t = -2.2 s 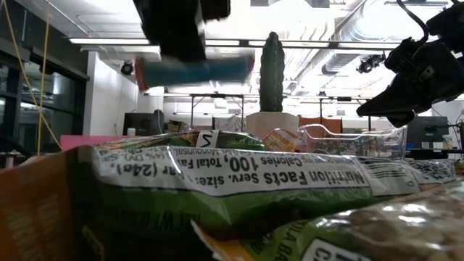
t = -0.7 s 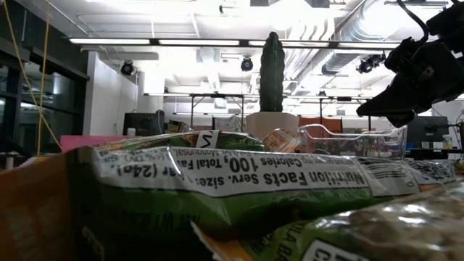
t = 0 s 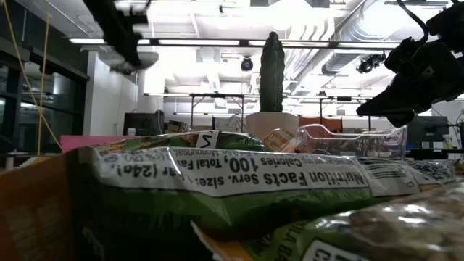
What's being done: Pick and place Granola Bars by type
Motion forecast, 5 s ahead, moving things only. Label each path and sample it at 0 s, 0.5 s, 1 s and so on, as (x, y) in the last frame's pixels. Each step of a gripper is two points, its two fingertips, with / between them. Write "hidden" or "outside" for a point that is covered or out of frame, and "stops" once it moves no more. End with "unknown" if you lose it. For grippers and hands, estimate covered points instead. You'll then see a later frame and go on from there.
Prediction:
blue granola bar with red ends: (134, 62) (136, 113) hidden hidden hidden hidden hidden hidden hidden hidden hidden
robot's left gripper: (139, 68)/(140, 69) (141, 119)/(141, 119) (137, 144)/(137, 144) (149, 148)/(148, 149) (154, 147)/(153, 148) (148, 148)/(148, 149) (145, 134)/(146, 135) (156, 99)/(158, 94) (160, 50)/(160, 40) outside outside

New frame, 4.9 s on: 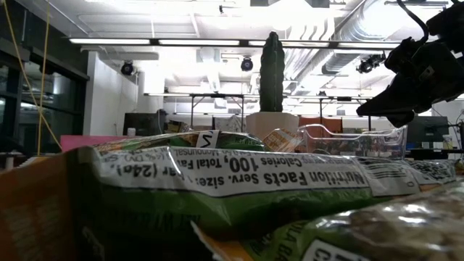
blue granola bar: hidden hidden hidden hidden hidden hidden hidden hidden (232, 125) (243, 94) (238, 53)
robot's left gripper: outside (197, 11)/outside (195, 91)/(186, 79) (206, 112)/(196, 102) (212, 113)/(201, 106) (218, 138)/(208, 136) (210, 161)/(199, 164) (208, 162)/(201, 164) (207, 148)/(203, 148) (228, 100)/(226, 101) (218, 46)/(216, 52)

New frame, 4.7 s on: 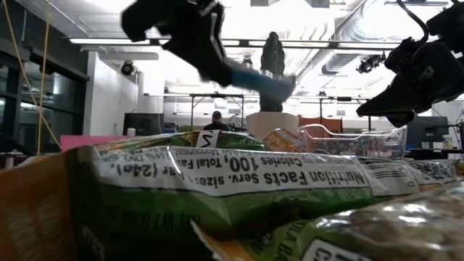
blue granola bar: (248, 78) (233, 40) hidden hidden hidden (168, 15) (159, 53) (144, 103) (142, 123) (145, 127) (144, 131)
robot's left gripper: (228, 81)/(226, 84) (217, 40)/(215, 46) outside outside outside outside (157, 51)/(157, 49) (130, 104)/(129, 102) (133, 123)/(133, 121) (139, 131)/(140, 128) (138, 132)/(141, 130)

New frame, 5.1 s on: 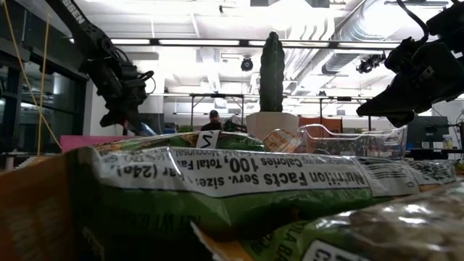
robot's left gripper: (138, 132)/(141, 129) (137, 134)/(145, 125) (154, 95)/(159, 83) (167, 49)/(168, 34) (158, 43)/(154, 29) (146, 46)/(137, 30) (142, 81)/(126, 66) (146, 126)/(126, 119) (155, 127)/(136, 118) (150, 154)/(130, 152) (144, 170)/(122, 171)

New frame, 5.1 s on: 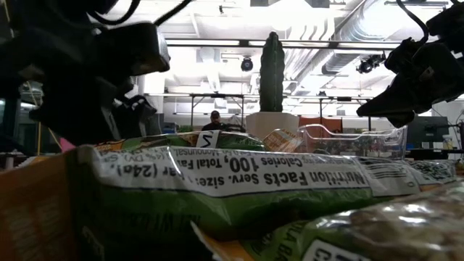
dark granola bar: hidden hidden hidden hidden hidden hidden hidden (175, 137) (174, 138) (185, 119) (211, 71)
green granola bar with nutrition label: (225, 196) (232, 197) (234, 197) (241, 199) (249, 200) stops
green granola bar with oat picture: (362, 233) (371, 235) (373, 236) (382, 238) (392, 240) stops
green granola bar with S sticker: (174, 148) (177, 148) (178, 148) (182, 148) stops
robot's left gripper: (145, 172)/(123, 174) (146, 182)/(126, 188) (146, 183)/(126, 189) (141, 185)/(128, 189) (145, 176)/(134, 177) (149, 171)/(139, 173) (155, 161)/(148, 161) (161, 142)/(156, 141) (159, 143)/(155, 142) (159, 143)/(155, 142) (173, 120)/(171, 119)

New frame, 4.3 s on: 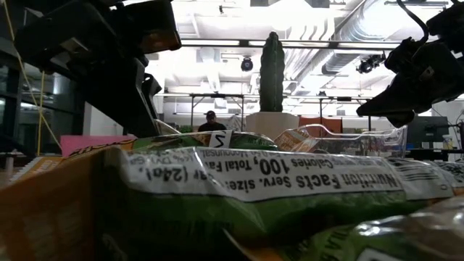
dark granola bar: (174, 138) (200, 90) (227, 42) (248, 4) hidden hidden hidden hidden (201, 117) hidden hidden
robot's left gripper: (159, 143)/(155, 142) (160, 141)/(157, 141) (200, 74)/(201, 73) outside outside outside (196, 48)/(200, 46) (204, 93)/(209, 92) (193, 119)/(198, 118) (191, 134)/(196, 133) (203, 152)/(208, 150)

